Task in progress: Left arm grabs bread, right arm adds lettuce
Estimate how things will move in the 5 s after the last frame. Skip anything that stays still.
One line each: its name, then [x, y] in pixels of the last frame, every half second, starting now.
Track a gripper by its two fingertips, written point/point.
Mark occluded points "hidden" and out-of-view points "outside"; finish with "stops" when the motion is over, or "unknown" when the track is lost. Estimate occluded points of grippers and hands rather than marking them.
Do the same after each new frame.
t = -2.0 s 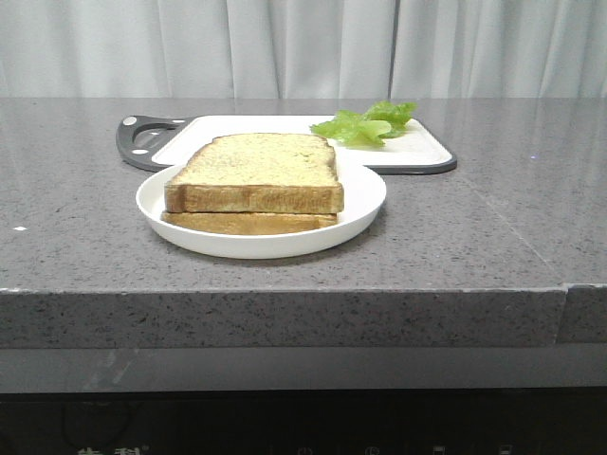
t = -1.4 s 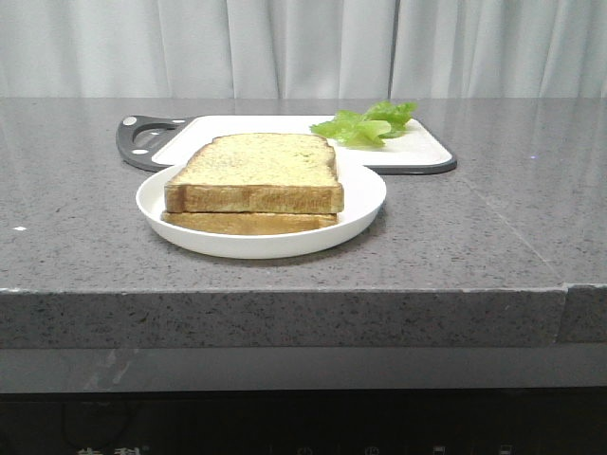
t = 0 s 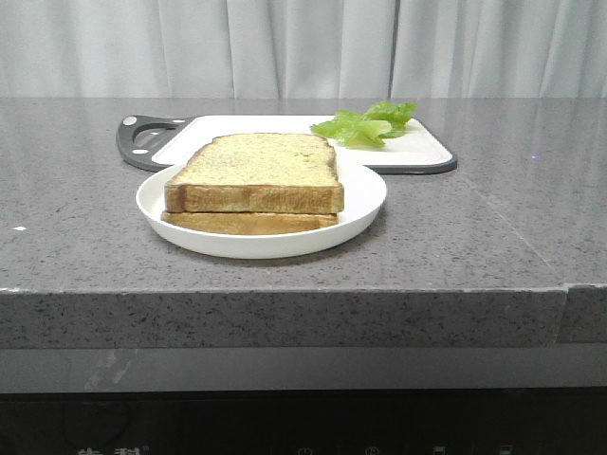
slice of bread: [255, 173] [255, 173] [255, 173] [255, 173] [255, 173] [255, 173] [254, 172] [234, 123] [137, 93] [86, 86] [85, 83]
robot's left gripper: outside outside outside [35, 86]/[85, 62] [169, 150]/[215, 126] [187, 174]/[232, 152] [207, 164]/[213, 161] [197, 100]/[201, 97] [41, 1]/outside outside outside
robot's right gripper: outside outside outside outside outside outside outside outside outside [588, 57]/outside [446, 41]/[473, 63]

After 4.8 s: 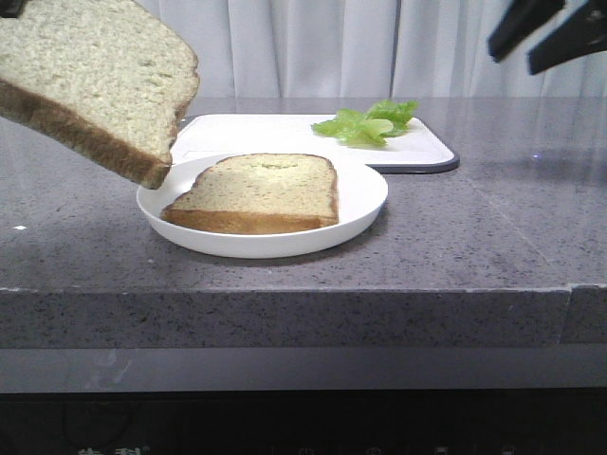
slice of bread: [85, 83] [85, 82] [85, 82] [84, 82] [83, 82] [78, 82] [76, 77] [79, 63] [148, 59] [248, 83] [265, 131]
green lettuce leaf: [365, 124] [365, 124] [356, 122] [348, 117] [338, 100] [295, 81] [268, 90] [264, 143] [262, 173] [262, 175] [261, 180]
robot's left gripper: outside outside outside outside outside outside outside outside outside [210, 79]/[212, 75] [210, 108]/[212, 104]
robot's right gripper: [497, 46]/[531, 65] [417, 71]/[440, 90] [386, 99]/[407, 117] [380, 116]/[385, 120] [379, 62]/[382, 65] outside [302, 70]/[306, 75] [304, 129]/[321, 147] [429, 36]/[456, 60] outside/[473, 1] outside/[473, 3]

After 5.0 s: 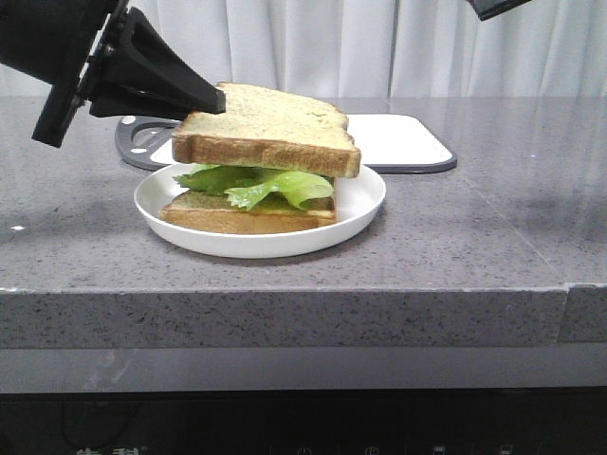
slice of bread: [266, 132] [265, 139] [265, 146] stops
robot's left gripper: [210, 108]/[212, 104] [173, 133]/[200, 100] outside outside stops
robot's right gripper: outside/[473, 3] outside/[504, 9] outside stops

